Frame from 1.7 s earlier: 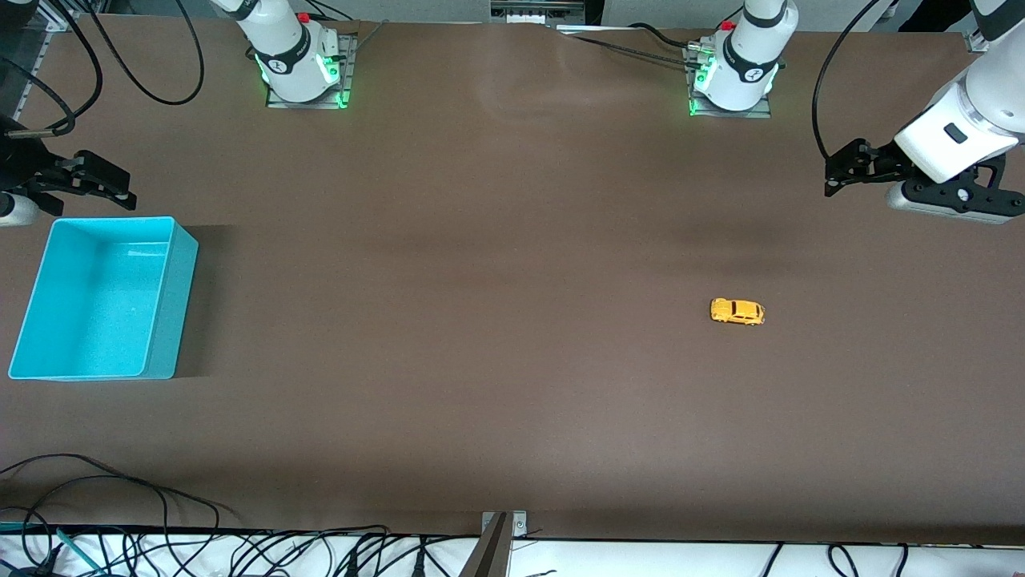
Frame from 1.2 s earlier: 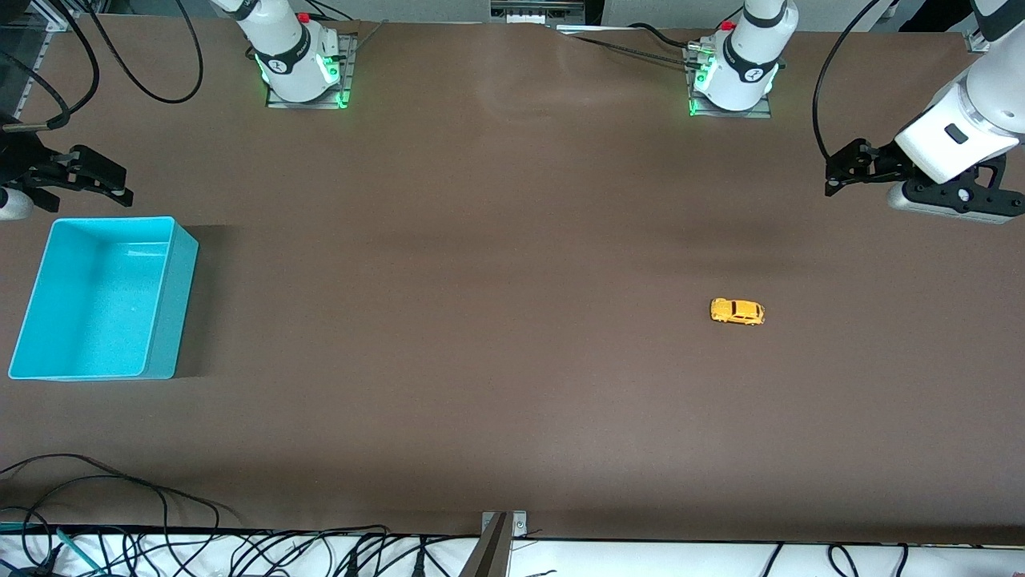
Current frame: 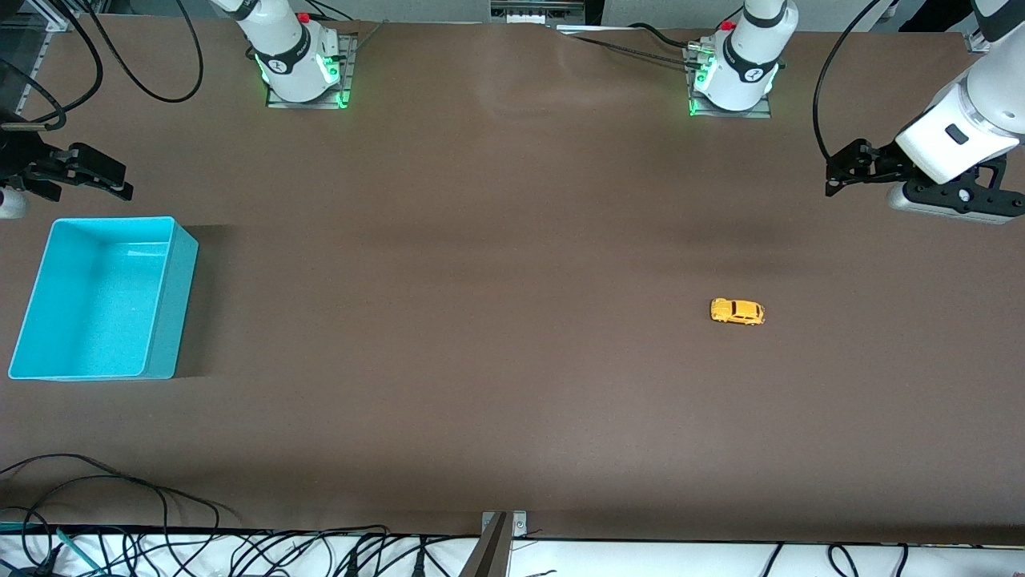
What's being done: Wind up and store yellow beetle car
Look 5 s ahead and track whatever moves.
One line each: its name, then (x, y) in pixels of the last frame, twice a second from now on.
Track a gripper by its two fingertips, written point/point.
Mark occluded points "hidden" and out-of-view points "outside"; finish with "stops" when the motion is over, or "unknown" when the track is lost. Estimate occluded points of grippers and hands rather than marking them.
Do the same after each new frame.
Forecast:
robot's left gripper: (830, 190)/(893, 199) (830, 190)/(893, 199) (830, 190)/(893, 199) (830, 190)/(893, 199) (831, 190)/(893, 199) (831, 190)/(893, 199) (831, 189)/(893, 199) (830, 187)/(892, 197) (829, 187)/(891, 197) (816, 201)/(872, 222) (802, 240)/(845, 276)

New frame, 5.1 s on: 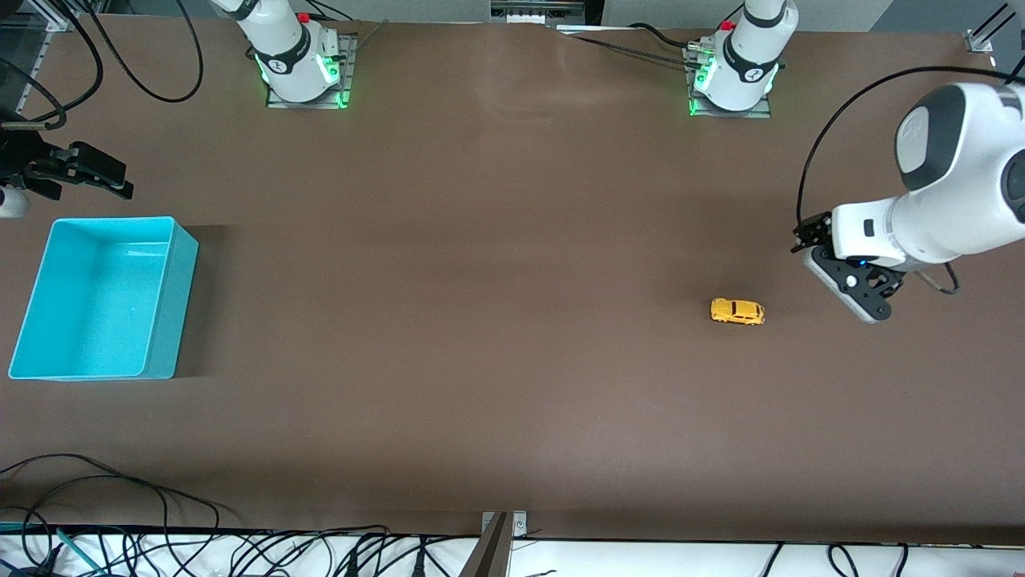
yellow beetle toy car: (737, 311) (737, 311) (737, 311) (737, 311) (737, 311) (737, 311) (738, 312) (742, 314) (764, 314) (797, 313) (813, 311)
robot's left gripper: (798, 249)/(838, 288) (778, 264)/(803, 307) (755, 275)/(769, 318) (746, 283)/(752, 324) (741, 289)/(745, 329) (737, 299)/(739, 324) (738, 304)/(740, 323) (740, 304)/(743, 323) (763, 305)/(766, 324) (799, 303)/(804, 323) (815, 302)/(819, 322)

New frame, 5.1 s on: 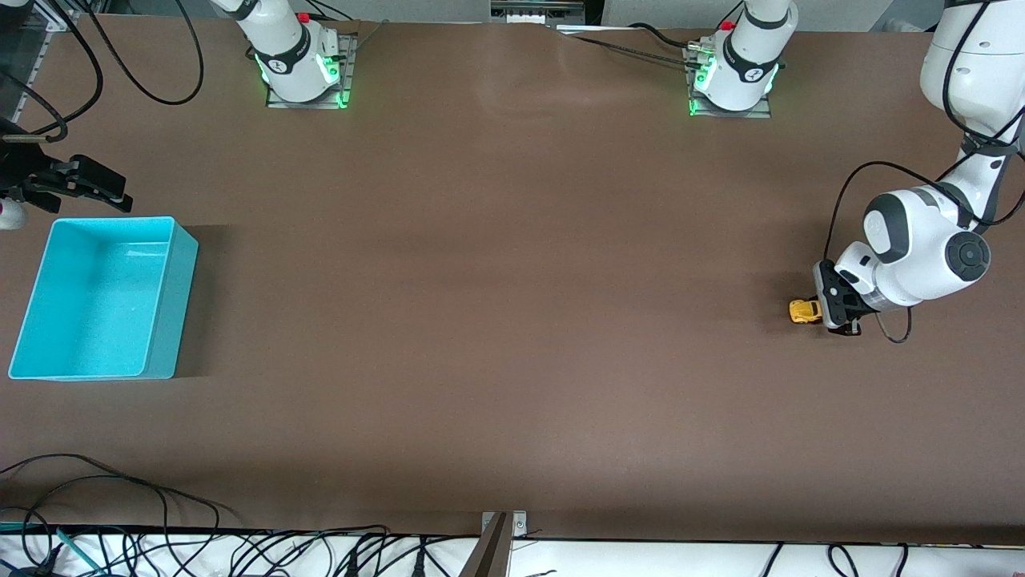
yellow beetle toy car: (815, 311) (817, 311) (819, 311) (797, 310) (765, 308) (621, 301) (428, 291) (265, 285) (229, 284) stops
robot's left gripper: (815, 302)/(819, 322) (816, 302)/(820, 321) (819, 303)/(822, 322) (824, 303)/(827, 323) (823, 296)/(828, 333) (840, 280)/(846, 325) (845, 265)/(858, 312) (843, 265)/(860, 312) (824, 254)/(852, 298) (795, 216)/(843, 250) (800, 189)/(859, 212)
robot's right gripper: (67, 212)/(132, 211) (67, 212)/(132, 211) (67, 212)/(132, 211) (67, 212)/(132, 211) (67, 212)/(132, 211) (67, 212)/(132, 211) (67, 212)/(132, 211) (66, 212)/(131, 211) (67, 213)/(132, 211) (100, 236)/(162, 234) (129, 267)/(190, 263)

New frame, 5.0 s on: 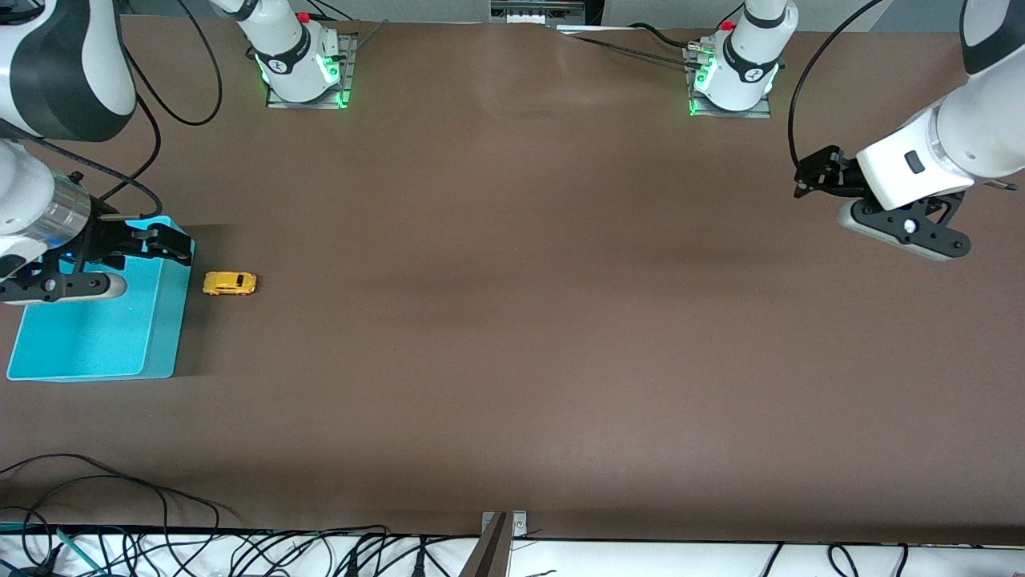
yellow beetle toy car: (229, 284) (229, 284) (229, 284) (229, 284) (229, 284) (229, 284) (229, 284) (231, 283) (232, 278) (219, 267) (176, 261)
robot's left gripper: (801, 192)/(861, 214) (808, 171)/(872, 182) (803, 171)/(866, 180) (806, 172)/(867, 180) (800, 178)/(862, 183) (800, 176)/(862, 181) (805, 175)/(868, 180) (806, 174)/(869, 179) (804, 169)/(867, 174) (799, 138)/(863, 146) (790, 130)/(854, 140)
robot's right gripper: (131, 268)/(192, 263) (155, 290)/(212, 279) (185, 313)/(228, 281) (195, 319)/(224, 280) (213, 318)/(236, 279) (225, 305)/(242, 267) (225, 298)/(241, 262) (231, 292)/(239, 272) (237, 295)/(243, 277) (220, 280)/(224, 260) (183, 263)/(182, 243)

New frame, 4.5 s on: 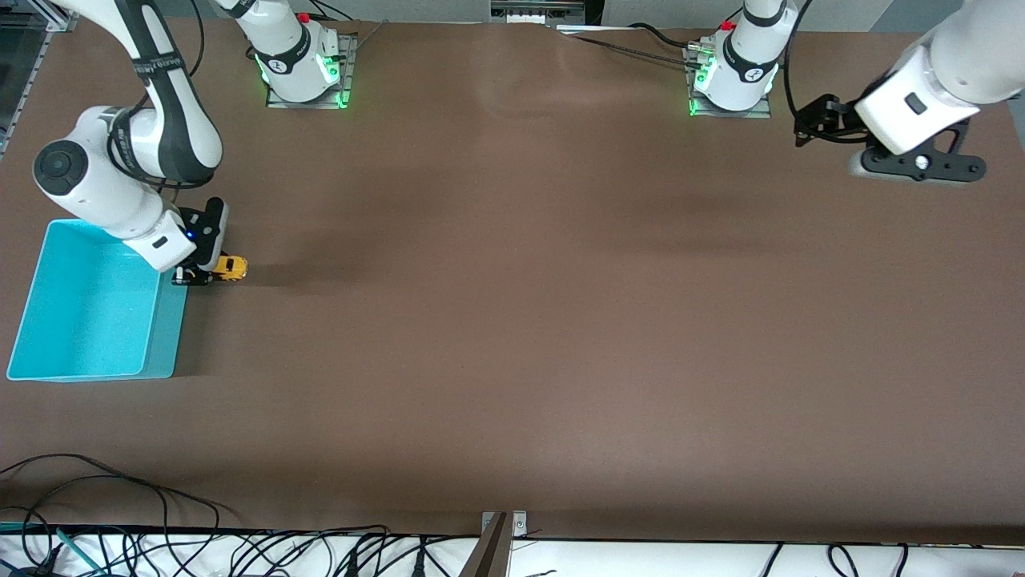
yellow beetle toy car: (223, 268) (179, 261) (136, 254) (108, 256) (114, 274) (122, 279) stops
robot's left gripper: (802, 141)/(866, 147) (788, 130)/(852, 140) (823, 132)/(890, 140) (822, 139)/(889, 148) (850, 160)/(917, 164) (828, 161)/(894, 168) (807, 156)/(873, 166) (816, 159)/(881, 167) (798, 183)/(862, 192) (778, 183)/(842, 193) (779, 184)/(843, 192)
robot's right gripper: (221, 282)/(225, 262) (190, 264)/(189, 244) (122, 256)/(116, 238) (119, 268)/(109, 252) (124, 285)/(115, 270) (128, 291)/(112, 264) (114, 288)/(95, 254) (95, 278)/(85, 235) (96, 264)/(109, 214) (108, 255)/(150, 210) (135, 237)/(193, 213)

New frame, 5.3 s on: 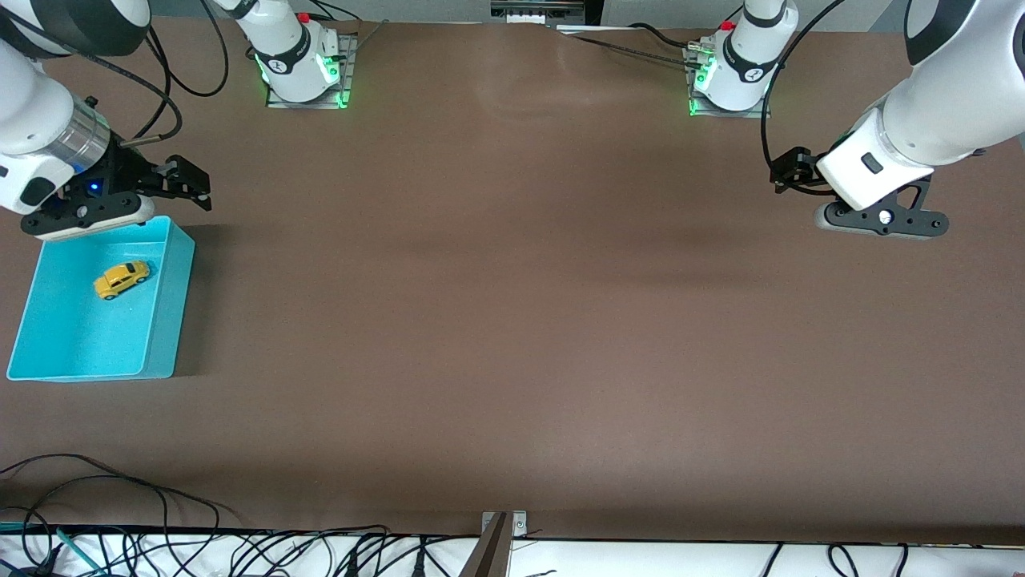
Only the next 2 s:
robot's left gripper: (781, 185)/(845, 192) (791, 190)/(856, 197) (793, 196)/(859, 202) (796, 196)/(861, 203) (812, 205)/(877, 209)
robot's right gripper: (150, 223)/(210, 209) (145, 204)/(207, 193) stops

